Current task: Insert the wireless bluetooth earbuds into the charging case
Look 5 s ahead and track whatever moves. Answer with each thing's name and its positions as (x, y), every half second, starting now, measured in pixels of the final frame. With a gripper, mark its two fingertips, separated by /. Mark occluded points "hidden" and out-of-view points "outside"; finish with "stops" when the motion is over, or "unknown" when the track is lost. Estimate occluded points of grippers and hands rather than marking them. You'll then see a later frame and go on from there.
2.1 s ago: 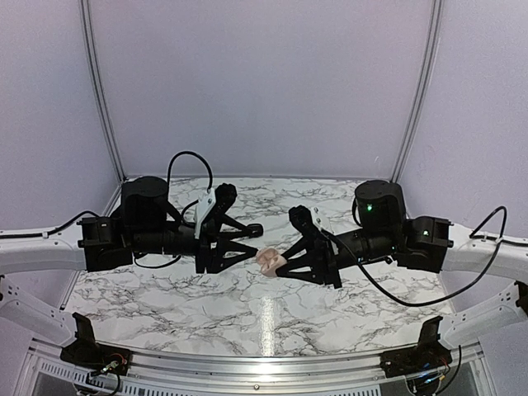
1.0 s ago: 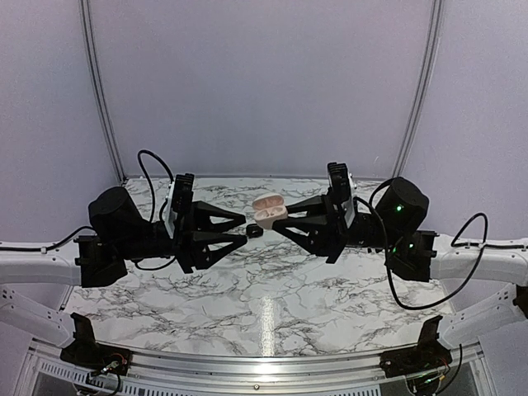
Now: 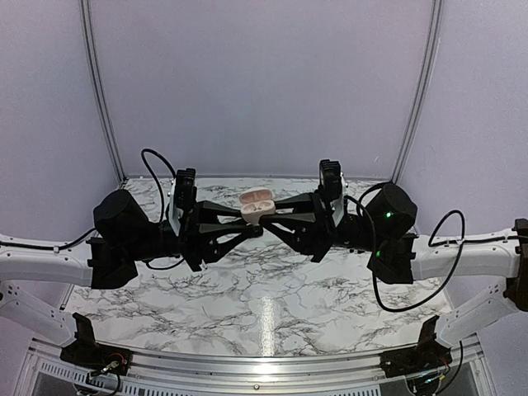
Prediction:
pink charging case: (257, 205) (258, 203) (257, 204) (247, 208) (229, 216) (195, 210) (173, 202) (173, 203) (174, 204) (174, 205) (177, 206)
robot's left gripper: (252, 217)/(253, 229) (254, 211)/(255, 224) (256, 212)/(257, 223) (256, 213)/(256, 222) (225, 223)/(227, 230) (178, 208)/(182, 210) (171, 211)/(175, 212) (171, 212)/(176, 212) (172, 213)/(177, 214) stops
robot's right gripper: (261, 219)/(260, 209) (261, 217)/(261, 207) (260, 219)/(260, 209) (261, 221)/(261, 209) (272, 220)/(276, 198) (236, 234)/(247, 223) (215, 247)/(226, 237) (206, 257)/(217, 246) (198, 261)/(209, 248) (198, 265)/(204, 255) (227, 272)/(231, 266)

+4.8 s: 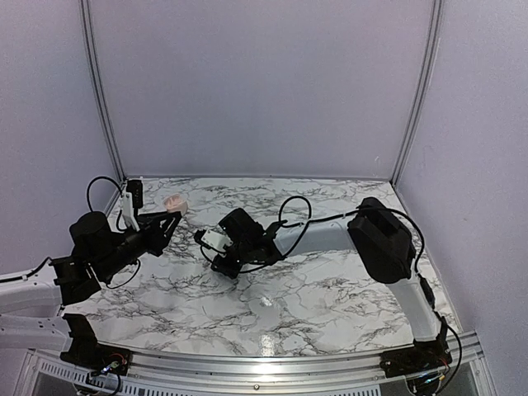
small pale earbud: (205, 262) (205, 262) (205, 262) hidden hidden hidden hidden (264, 301) (264, 301) (267, 298) hidden
robot's right gripper: (215, 269)/(219, 261) (248, 278)/(252, 272) (239, 266)/(245, 259) (198, 255)/(204, 249) (200, 260)/(204, 255) (220, 269)/(222, 265) (250, 284)/(253, 280) (256, 270)/(263, 261) (256, 282)/(264, 270) (262, 289)/(271, 276) (276, 276)/(285, 265)

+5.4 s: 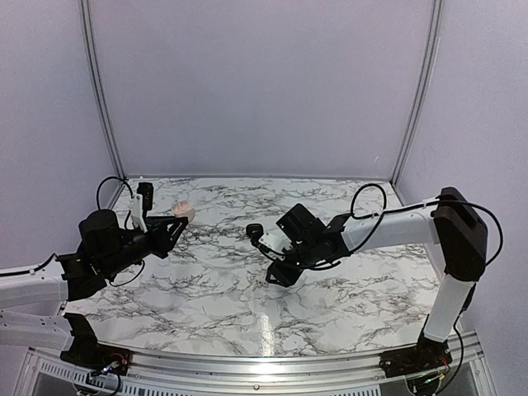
pink charging case: (183, 211) (185, 212) (187, 213) (187, 213) (187, 213) (187, 213) (187, 213) (188, 212) (190, 211) (195, 205) (205, 194)
robot's left gripper: (180, 219)/(185, 220) (182, 219)/(186, 220) (183, 220)/(187, 221) (185, 220)/(189, 222) (184, 220)/(189, 221) (184, 220)/(189, 221) (184, 220)/(189, 221) (184, 219)/(189, 220) (186, 219)/(191, 221) (189, 220)/(193, 221) (203, 196)/(207, 197)
robot's right gripper: (268, 281)/(276, 270) (265, 288)/(272, 278) (271, 277)/(275, 271) (267, 274)/(273, 268) (262, 280)/(266, 276) (259, 283)/(262, 279) (263, 282)/(266, 279) (279, 293)/(283, 288) (281, 289)/(287, 282) (282, 292)/(284, 288) (284, 294)/(286, 291)

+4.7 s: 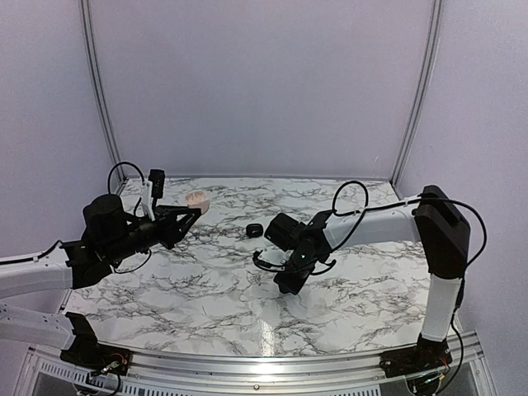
pink charging case: (197, 202) (212, 187) (212, 178) (210, 206) (208, 219) (208, 219) (207, 218) (205, 218) (199, 224) (191, 234) (188, 238)
robot's left gripper: (194, 210)/(198, 212) (209, 197)/(212, 197) (209, 186)/(211, 186) (207, 216)/(210, 216) (203, 226)/(206, 228) (202, 225)/(205, 227) (202, 225)/(205, 227) (202, 225)/(205, 227) (196, 229)/(198, 232) (189, 241)/(191, 248) (184, 242)/(187, 250)
robot's right gripper: (283, 292)/(285, 289) (286, 293)/(288, 290) (288, 293)/(290, 290) (295, 298)/(297, 295) (302, 307)/(305, 303) (302, 311)/(307, 304) (304, 310)/(308, 303) (305, 307)/(307, 303) (291, 282)/(293, 279) (260, 229)/(263, 226) (237, 202)/(240, 198)

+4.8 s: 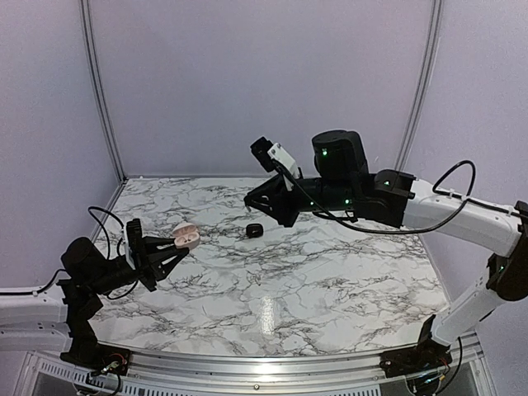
small pale earbud: (248, 209) (220, 223) (205, 237) (198, 241) (195, 241) (192, 242) (190, 242) hidden hidden (189, 228) (189, 227)
robot's right gripper: (245, 201)/(248, 198) (217, 215)/(219, 211) (203, 230)/(204, 226) (195, 236)/(196, 232) (193, 233)/(195, 229) (189, 236)/(191, 232) (188, 235)/(190, 231) (188, 239)/(192, 230) (191, 231)/(198, 218) (243, 205)/(251, 198) (259, 266)/(265, 259)

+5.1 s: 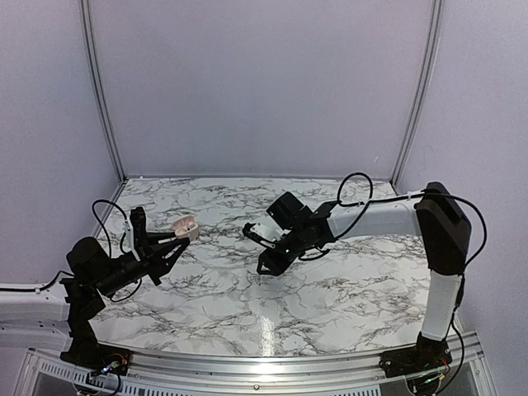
pink charging case: (186, 229) (191, 236) (195, 246) (196, 248) (197, 249) (197, 249) (197, 248) stops
small pale earbud: (190, 228) (195, 236) (200, 247) (202, 249) (202, 249) (203, 250) (203, 249) (202, 247) stops
robot's left gripper: (184, 235)/(187, 240) (188, 242)/(191, 248) (193, 253)/(195, 260) (194, 254)/(196, 262) (194, 254)/(196, 262) (195, 255)/(197, 262) (195, 254)/(197, 262) (194, 252)/(196, 260) stops
robot's right gripper: (259, 272)/(265, 266) (254, 274)/(260, 267) (247, 272)/(251, 266) (250, 272)/(255, 268) (256, 280)/(260, 277) (259, 289)/(263, 285) (262, 287)/(266, 281) (262, 285)/(267, 275) (260, 281)/(265, 270) (257, 289)/(261, 277) (257, 295)/(261, 283)

